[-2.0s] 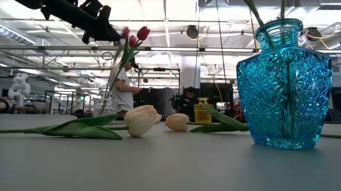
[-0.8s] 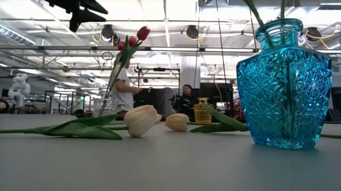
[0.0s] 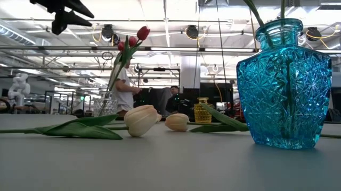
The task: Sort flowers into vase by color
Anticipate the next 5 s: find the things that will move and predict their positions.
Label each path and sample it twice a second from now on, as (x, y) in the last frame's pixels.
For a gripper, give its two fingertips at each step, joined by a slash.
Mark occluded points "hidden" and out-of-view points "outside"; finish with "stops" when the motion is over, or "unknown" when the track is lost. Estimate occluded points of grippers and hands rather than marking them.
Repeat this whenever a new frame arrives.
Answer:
robot's right gripper: outside (272, 13)/(272, 19) (251, 26)/(252, 34) (239, 48)/(241, 54) (234, 67)/(236, 72) (230, 86)/(232, 92) (237, 96)/(238, 104) (234, 96)/(237, 105) (225, 98)/(229, 106) (226, 98)/(234, 108) (231, 110)/(238, 121)

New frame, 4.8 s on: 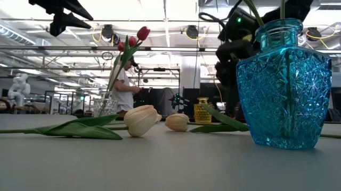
cream tulip: (230, 125) (230, 125) (231, 125) (233, 125) (236, 124) (239, 121) (239, 104) (235, 77) (226, 46) (219, 29) (213, 33)
robot's right gripper: (228, 107)/(236, 118) (225, 105)/(231, 117) (226, 120)/(233, 132) (232, 124)/(236, 131) (235, 128)/(235, 128) (237, 127)/(237, 127) (245, 107)/(245, 107) (244, 86)/(244, 86) (224, 49)/(224, 49) (214, 24)/(214, 24) (210, 27)/(210, 27)

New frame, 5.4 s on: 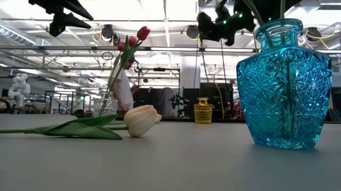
cream tulip: (203, 45) (201, 54) (201, 57) (200, 59) (198, 62) (197, 68) (197, 74) (197, 79) (197, 81) (193, 82) (192, 82)
robot's right gripper: (200, 38)/(200, 38) (199, 46)/(199, 46) (198, 48)/(198, 48) (197, 50)/(197, 50) (197, 52)/(197, 52) (195, 56)/(195, 56) (194, 56)/(195, 56) (193, 59)/(196, 60) (193, 55)/(197, 57) (204, 40)/(208, 42) (217, 21)/(221, 24)

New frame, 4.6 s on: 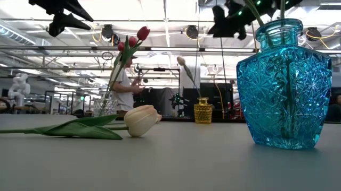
robot's left gripper: (91, 30)/(93, 22) (91, 27)/(94, 19) (96, 33)/(99, 24) (106, 47)/(111, 39) (107, 70)/(114, 65) (92, 92)/(100, 90) (84, 110)/(92, 109) (93, 108)/(100, 108) (98, 109)/(105, 109) (100, 120)/(107, 120) (100, 122)/(107, 123)
robot's right gripper: (207, 35)/(211, 37) (219, 18)/(222, 22) (220, 22)/(224, 26) (222, 27)/(225, 31) stops

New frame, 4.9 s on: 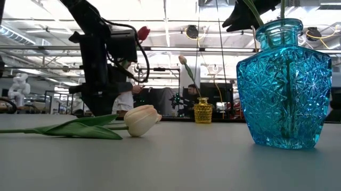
cream tulip: (132, 121) (132, 121) (132, 121) (134, 120) (137, 119) (144, 115) (163, 94) (177, 78) (175, 86) (172, 94) (169, 103)
robot's left gripper: (101, 121)/(108, 121) (99, 124)/(106, 125) (97, 126)/(105, 126) (100, 126)/(101, 126) (100, 126)/(100, 126) (108, 110)/(108, 110) (124, 91)/(124, 91) (146, 66)/(146, 66) (157, 39)/(157, 39) (162, 25)/(162, 25) (164, 17)/(164, 17)
robot's right gripper: (222, 27)/(226, 31) (222, 27)/(226, 31) (222, 27)/(226, 31) (223, 28)/(226, 33) (223, 28)/(226, 33) (223, 29)/(226, 33) (223, 29)/(226, 33) (223, 28)/(226, 33) (218, 16)/(221, 22) (217, 4)/(219, 12) outside/(221, 7)

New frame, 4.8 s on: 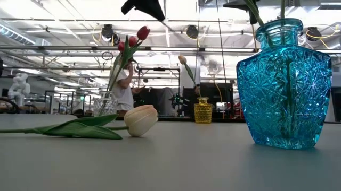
cream tulip: (170, 98) (167, 110) (164, 123) stops
robot's left gripper: (163, 19)/(163, 19) (165, 15)/(165, 15) (166, 14)/(166, 14) (157, 22)/(159, 20) (145, 32)/(152, 27) (150, 69)/(158, 69) (154, 93)/(161, 92) (152, 108)/(159, 109) (154, 114)/(161, 115) (160, 113)/(167, 114) (157, 114)/(164, 116)
robot's right gripper: outside/(222, 6) outside/(221, 9) outside/(221, 9) outside/(222, 11) (220, 1)/(222, 12) (221, 7)/(224, 17) stops

